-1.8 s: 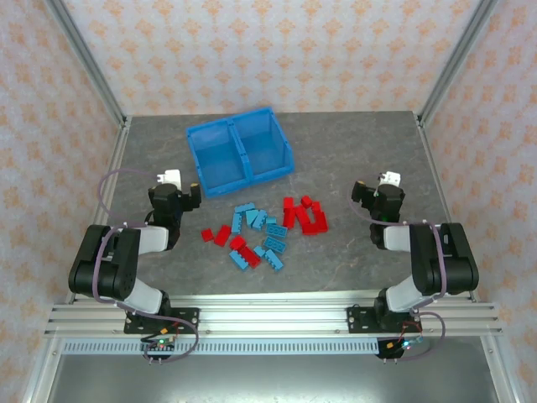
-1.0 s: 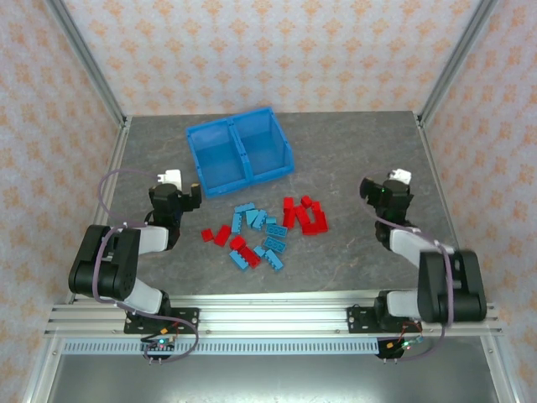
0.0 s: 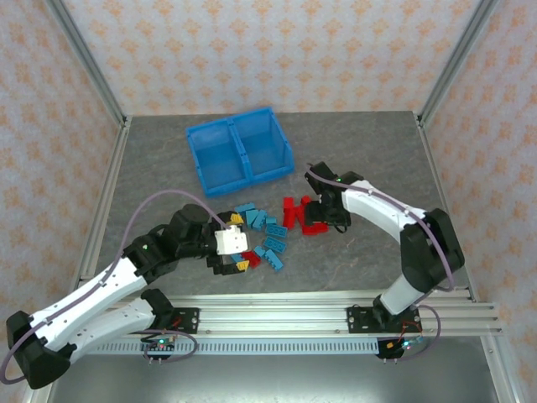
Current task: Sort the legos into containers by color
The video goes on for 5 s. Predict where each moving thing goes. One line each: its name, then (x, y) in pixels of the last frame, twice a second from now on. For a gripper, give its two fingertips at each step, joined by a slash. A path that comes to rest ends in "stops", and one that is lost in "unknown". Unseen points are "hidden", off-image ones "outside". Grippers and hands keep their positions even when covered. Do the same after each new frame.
long red brick: (321, 222) (321, 222) (324, 213) hidden (262, 149) (263, 157) (252, 158) stops
robot's left gripper: (243, 224)/(248, 259) (241, 227)/(244, 263) (241, 228)/(243, 263) (227, 215)/(238, 249) (216, 208)/(234, 239) (219, 210)/(236, 242) (218, 210)/(235, 242) (225, 219)/(235, 252) stops
robot's right gripper: (312, 222)/(337, 222) (316, 216)/(333, 217) (321, 217)/(330, 219) (291, 163)/(300, 163) (256, 136)/(264, 136) (254, 146)/(266, 146) (270, 146)/(286, 147) (280, 192)/(300, 192) (283, 202)/(296, 202) (285, 187)/(293, 188) (258, 137)/(266, 137)

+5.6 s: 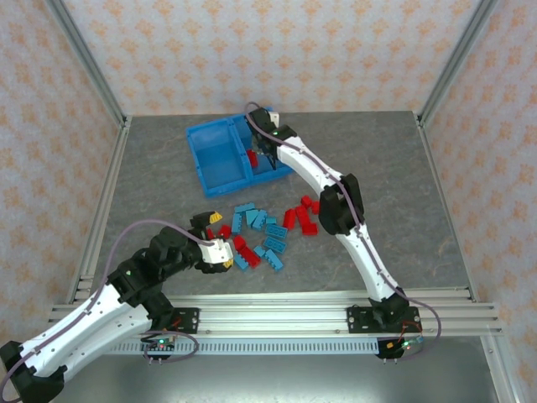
long red brick: (289, 218) (289, 218) (289, 218) (288, 218) (288, 219) (289, 208) hidden (267, 158) stops
robot's right gripper: (260, 144)/(269, 144) (257, 139)/(271, 140) (288, 185)/(304, 187) (284, 214)/(296, 218) (284, 218)/(294, 221) (289, 206)/(295, 207) (261, 149)/(266, 149) (255, 148)/(265, 148) (270, 148)/(281, 148) (301, 219)/(329, 219) (303, 231)/(320, 230)

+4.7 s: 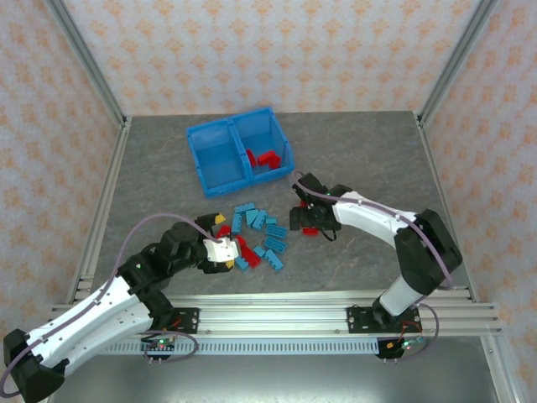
short red brick: (310, 229) hidden hidden hidden (258, 146) stops
robot's left gripper: (224, 221)/(233, 253) (222, 219)/(231, 251) (222, 219)/(231, 251) (220, 218)/(230, 250) (222, 219)/(231, 251) (207, 193)/(232, 217) (219, 208)/(249, 213) (229, 223)/(245, 225) (235, 220)/(242, 220) (224, 170)/(230, 170) (219, 155)/(225, 154)
robot's right gripper: (298, 224)/(326, 223) (306, 229)/(319, 230) (287, 187)/(301, 187) (255, 126)/(268, 127) (252, 139)/(266, 140) (256, 135)/(276, 137) (298, 200)/(325, 202) (321, 221)/(347, 225) (326, 224)/(354, 228) (333, 209)/(360, 215) (334, 206)/(360, 214)

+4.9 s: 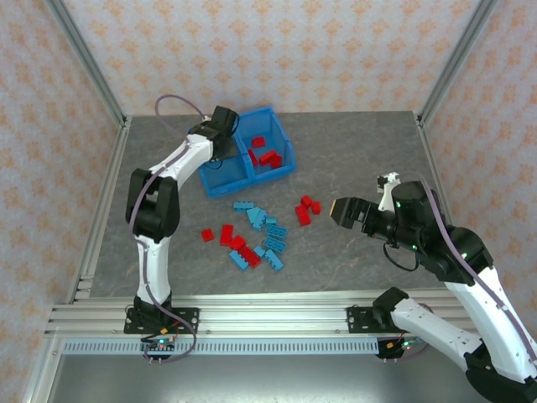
robot's left gripper: (219, 153)/(225, 152) (216, 155)/(228, 151) (242, 181)/(256, 181) (238, 222)/(256, 223) (239, 204)/(258, 196) (240, 198)/(255, 188) (244, 202)/(260, 194) (248, 201)/(254, 199) (245, 171)/(252, 169) (215, 158)/(222, 156) (217, 162)/(228, 158)
robot's right gripper: (334, 206)/(360, 214) (334, 206)/(360, 214) (328, 218)/(355, 225) (323, 221)/(349, 227) stops

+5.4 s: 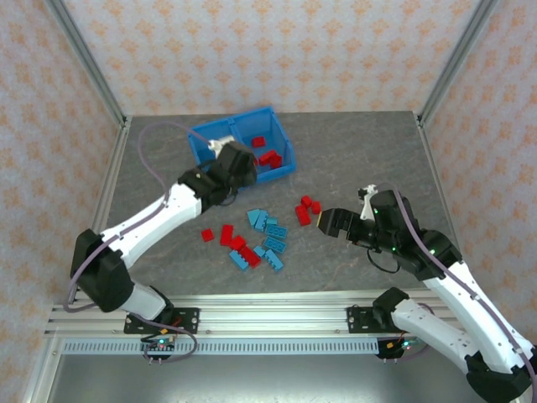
sloped blue brick: (253, 217) hidden hidden hidden hidden hidden hidden hidden hidden (222, 167) hidden
robot's left gripper: (234, 171)/(247, 168) (242, 212)/(257, 211) (246, 211)/(261, 210) (250, 205)/(270, 202) (255, 201)/(279, 199) (263, 198)/(279, 198) (259, 201)/(271, 200) (211, 152)/(224, 148) (211, 150)/(223, 145) (209, 143)/(225, 137) (219, 183)/(242, 212)
robot's right gripper: (320, 219)/(345, 227) (315, 223)/(340, 230) (316, 223)/(341, 230) (316, 222)/(341, 230) (316, 224)/(341, 232) (316, 224)/(341, 231) (314, 225)/(339, 232) (312, 224)/(336, 230) (317, 224)/(341, 231) (314, 224)/(339, 231) (277, 217)/(297, 221)

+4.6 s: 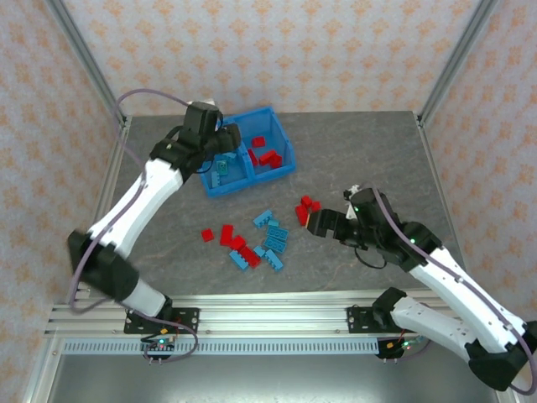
long blue brick: (263, 218) (263, 218) (262, 218) (261, 218) (260, 217) hidden hidden hidden hidden (232, 175) (232, 175)
small blue brick: (274, 223) (274, 223) (274, 223) (274, 223) (277, 221) (281, 219) (283, 217) (283, 217) (283, 217) (283, 217) hidden
wide blue brick: (277, 233) (277, 233) (277, 233) (277, 233) (285, 233) (306, 232) hidden hidden (314, 232) stops
robot's left gripper: (214, 137)/(233, 133) (220, 200)/(238, 233) (224, 227)/(229, 264) (226, 229)/(229, 265) (226, 229)/(230, 265) (225, 226)/(230, 262) (206, 211)/(221, 246) (204, 208)/(221, 242) (175, 187)/(207, 205) (172, 228)/(201, 215) (193, 244)/(214, 234)
robot's right gripper: (310, 222)/(336, 230) (267, 215)/(286, 219) (255, 213)/(267, 219) (252, 215)/(262, 222) (251, 214)/(265, 222) (258, 215)/(264, 218) (222, 172)/(228, 171) (222, 170)/(231, 169) (227, 165)/(241, 163) (268, 221)/(285, 213) (266, 227)/(286, 219)

